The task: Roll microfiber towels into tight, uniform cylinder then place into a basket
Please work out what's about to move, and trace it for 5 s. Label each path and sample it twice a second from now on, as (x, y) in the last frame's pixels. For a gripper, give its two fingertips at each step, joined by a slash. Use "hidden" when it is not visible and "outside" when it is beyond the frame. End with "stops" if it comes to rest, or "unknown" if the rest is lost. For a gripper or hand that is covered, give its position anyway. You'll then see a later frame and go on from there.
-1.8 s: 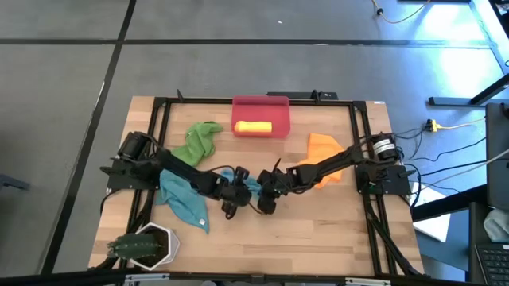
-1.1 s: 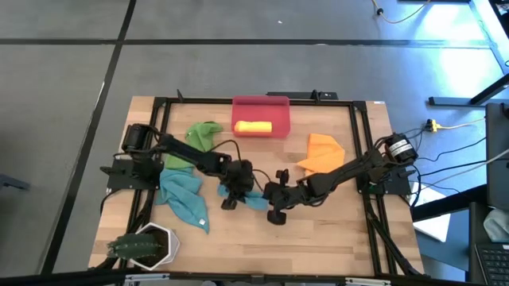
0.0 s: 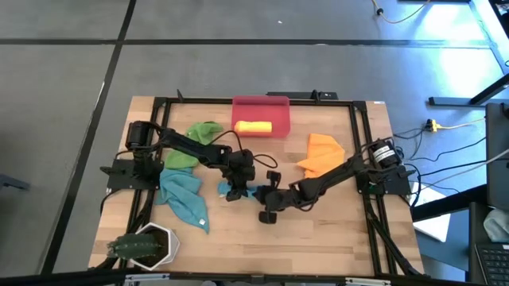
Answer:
robot's left gripper: (248, 196)/(248, 196) (248, 196)/(248, 196) (249, 196)/(249, 198) (250, 188)/(248, 195) (250, 190)/(246, 200) (246, 189)/(243, 199) (245, 184)/(242, 194) (244, 183)/(242, 191) (242, 181)/(238, 189) (234, 179)/(230, 187) (235, 180)/(232, 186)

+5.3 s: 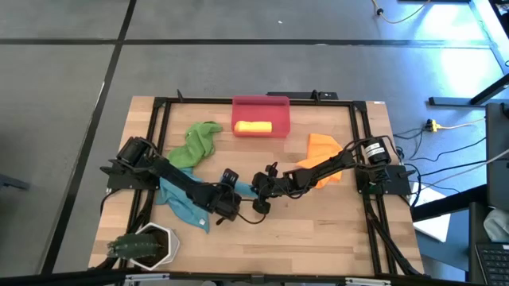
blue microfiber towel: (243, 188) (245, 188) (247, 188) (247, 185) (247, 183) (249, 185) (251, 182) (254, 148) (258, 120) (265, 110) (262, 115)
robot's left gripper: (234, 184)/(234, 185) (234, 186)/(234, 186) (234, 185)/(234, 185) (234, 186)/(234, 186) (234, 186)/(234, 186) (234, 186)/(234, 186) (233, 185)/(233, 185) (235, 146)/(235, 146) (245, 113)/(245, 113) (248, 109)/(248, 109) (244, 114)/(244, 115)
robot's right gripper: (254, 193)/(254, 192) (262, 190)/(262, 187) (264, 207)/(264, 194) (265, 194)/(266, 184) (265, 187)/(265, 178) (264, 189)/(264, 180) (265, 182)/(265, 181) (268, 150)/(268, 149) (277, 118)/(277, 117) (280, 114)/(280, 113) (277, 119)/(277, 118)

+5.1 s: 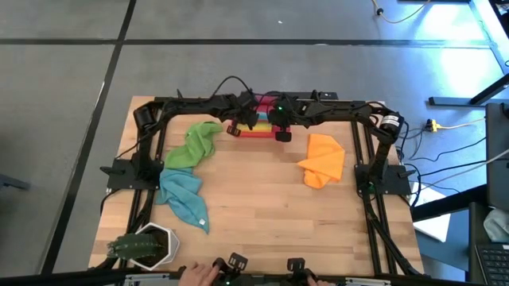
robot's left gripper: (244, 116)/(244, 116) (245, 120)/(245, 121) (238, 111)/(236, 117) (246, 106)/(245, 112) (251, 107)/(249, 114) (250, 107)/(249, 113) (247, 102)/(247, 109) (223, 144)/(221, 151) (214, 149)/(214, 156) (212, 137)/(213, 144) (210, 134)/(211, 141)
robot's right gripper: (277, 119)/(277, 118) (277, 123)/(277, 122) (278, 123)/(278, 122) (279, 124)/(279, 122) (278, 127)/(278, 119) (278, 126)/(277, 116) (278, 120)/(279, 114) (280, 154)/(280, 148) (281, 165)/(281, 159) (281, 149)/(283, 143) (281, 147)/(282, 141)

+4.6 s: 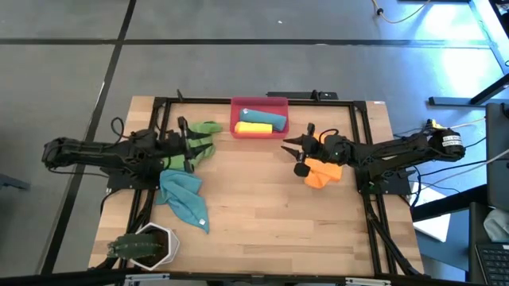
orange microfiber towel: (323, 160) (323, 160) (323, 160) (323, 160) (323, 160) (323, 160) (323, 160) (323, 160) (323, 160) (309, 159) (290, 160)
robot's left gripper: (212, 136)/(213, 143) (210, 133)/(211, 141) (210, 132)/(211, 140) (211, 132)/(213, 140) (210, 128)/(213, 134) (214, 125)/(217, 131) (222, 130)/(224, 136) (222, 129)/(224, 135) (223, 131)/(225, 137) (232, 137)/(233, 143) (258, 153)/(258, 159)
robot's right gripper: (281, 147)/(283, 142) (281, 148)/(282, 142) (280, 154)/(281, 149) (280, 152)/(282, 146) (281, 147)/(283, 141) (280, 151)/(282, 146) (283, 165)/(284, 159) (296, 169)/(297, 163) (298, 168)/(299, 163) (282, 154)/(282, 154) (265, 155)/(265, 155)

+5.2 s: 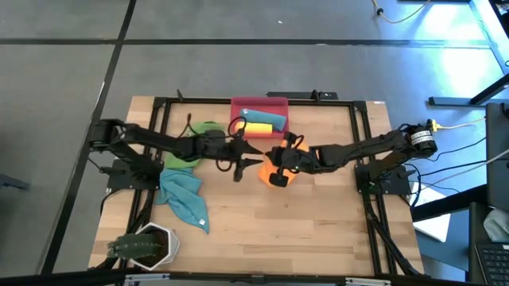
robot's left gripper: (263, 154)/(263, 161) (262, 149)/(263, 156) (263, 155)/(263, 161) (256, 161)/(255, 167) (254, 155)/(254, 162) (241, 139)/(241, 140) (247, 166)/(246, 168) (257, 168)/(256, 173) (258, 170)/(257, 180) (259, 170)/(258, 181) (259, 172)/(257, 184)
robot's right gripper: (265, 155)/(265, 155) (265, 154)/(265, 154) (266, 150)/(266, 150) (278, 135)/(278, 135) (287, 128)/(287, 128) (290, 129)/(290, 129) (296, 132)/(296, 132) stops

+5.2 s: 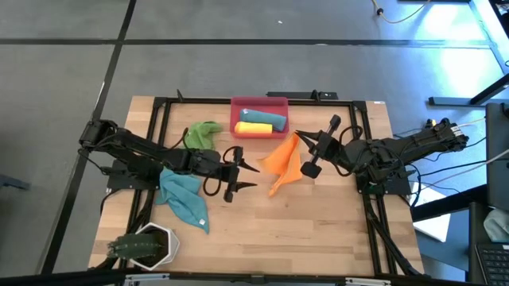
orange microfiber towel: (284, 162) (284, 162) (284, 162) (284, 162) (284, 163) (284, 163) (285, 163) (285, 164) (280, 165) (273, 171) (266, 180)
robot's left gripper: (259, 172)/(257, 184) (259, 172)/(257, 184) (259, 173)/(257, 184) (258, 169)/(257, 180) (258, 159)/(258, 169) (261, 153)/(262, 163) (265, 158)/(263, 168) (265, 165)/(263, 172) (257, 163)/(257, 163) (221, 158)/(221, 158) (218, 146)/(218, 146)
robot's right gripper: (295, 133)/(296, 132) (295, 133)/(296, 133) (295, 133)/(296, 133) (295, 133)/(296, 133) (295, 133)/(296, 133) (296, 135)/(296, 134) (295, 134)/(296, 134) (296, 134)/(296, 134) (296, 138)/(297, 137) (301, 155)/(301, 154) (301, 156)/(301, 156)

